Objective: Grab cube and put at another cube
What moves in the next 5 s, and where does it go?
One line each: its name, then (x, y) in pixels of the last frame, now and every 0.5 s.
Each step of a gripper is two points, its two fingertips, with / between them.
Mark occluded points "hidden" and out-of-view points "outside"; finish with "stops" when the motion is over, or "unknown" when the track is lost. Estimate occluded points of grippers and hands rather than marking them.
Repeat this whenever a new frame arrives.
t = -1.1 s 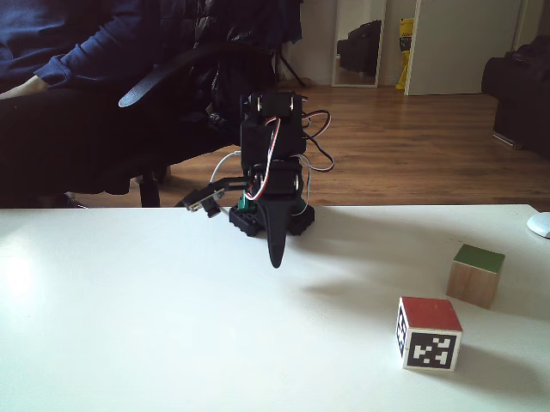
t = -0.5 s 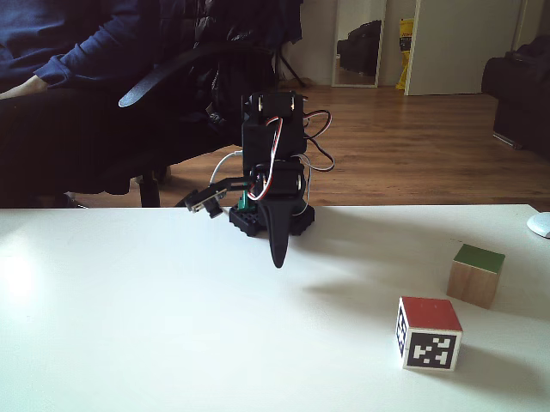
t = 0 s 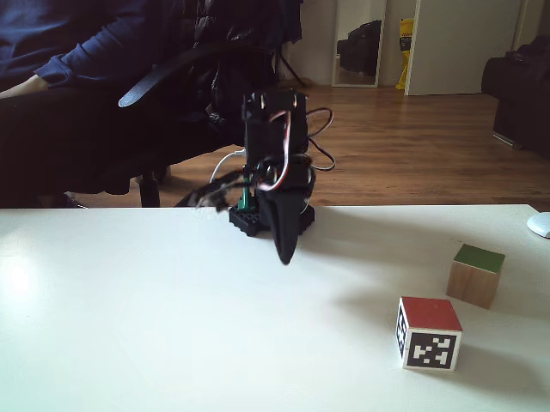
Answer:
wooden cube with green top: (475, 276) (475, 276) (475, 276) (475, 276) (472, 276) (469, 274) (468, 273) (473, 252) (434, 247) (429, 263) (431, 286)
black robot gripper: (285, 260)/(286, 264) (338, 215)/(355, 211) (388, 226)/(435, 228) (428, 254)/(485, 266) (438, 261)/(498, 276) (439, 273)/(495, 292) (440, 276)/(490, 294) (446, 258)/(501, 275) (404, 255)/(455, 271) (398, 267)/(447, 288) (400, 290)/(446, 315)

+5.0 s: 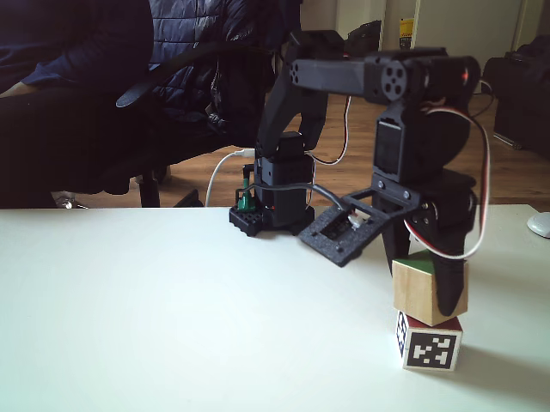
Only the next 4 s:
black robot gripper: (400, 290)/(446, 315) (403, 289)/(449, 312) (406, 280)/(458, 301) (415, 242)/(486, 258) (391, 143)/(449, 107) (345, 106)/(366, 75) (318, 155)/(322, 152) (303, 216)/(305, 217) (291, 264)/(292, 269)

